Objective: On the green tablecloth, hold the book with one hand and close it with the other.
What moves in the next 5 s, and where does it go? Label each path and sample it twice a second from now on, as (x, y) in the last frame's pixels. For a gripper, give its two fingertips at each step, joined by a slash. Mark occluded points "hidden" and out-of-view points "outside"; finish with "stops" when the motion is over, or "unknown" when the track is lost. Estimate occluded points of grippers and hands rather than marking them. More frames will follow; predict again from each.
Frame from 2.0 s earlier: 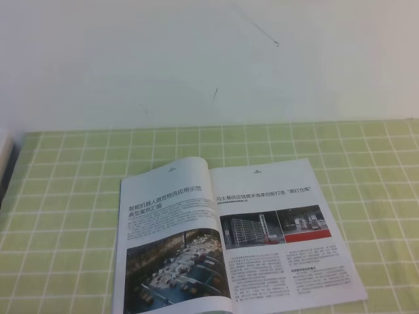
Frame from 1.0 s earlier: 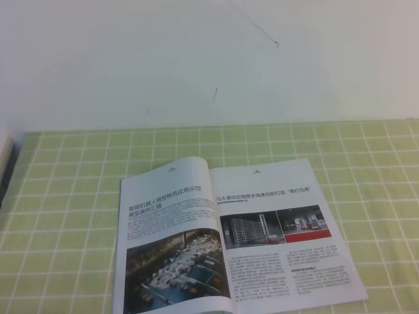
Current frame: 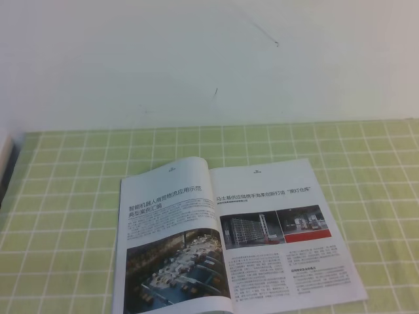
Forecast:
magazine-style book: (236, 238) (236, 238) (236, 238) (236, 238) (236, 238) (235, 238) (235, 237) (240, 236) (257, 230) (252, 233) (261, 234)
left gripper: outside outside outside (71, 224)/(72, 235) (172, 253)/(167, 264) (159, 239)/(154, 250) (145, 246)/(140, 257) (196, 246)/(191, 256) (259, 218)/(253, 228) (225, 233)/(218, 243) (232, 242)/(228, 253)
right gripper: outside outside outside outside (346, 221)/(369, 256) (336, 240)/(350, 265) (331, 249)/(340, 269) (323, 251)/(335, 269) (319, 251)/(331, 266) (322, 252)/(331, 266) (324, 253)/(331, 266)

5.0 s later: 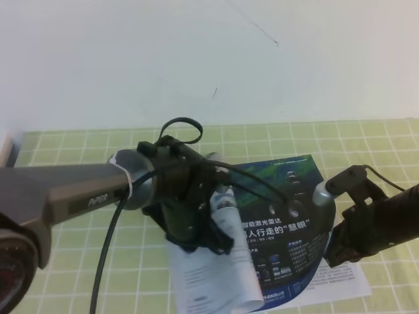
magazine-style book: (261, 234) (283, 227) (285, 233) stops
left gripper: (232, 242)/(228, 253) (278, 171)/(272, 181) (157, 131)/(148, 147) (27, 260)/(25, 274) (18, 256)/(17, 268) (10, 253)/(10, 263) (10, 253)/(10, 263) outside outside outside outside
right gripper: (324, 253)/(331, 266) (323, 246)/(329, 257) (382, 117)/(396, 173) outside outside outside outside outside outside outside outside

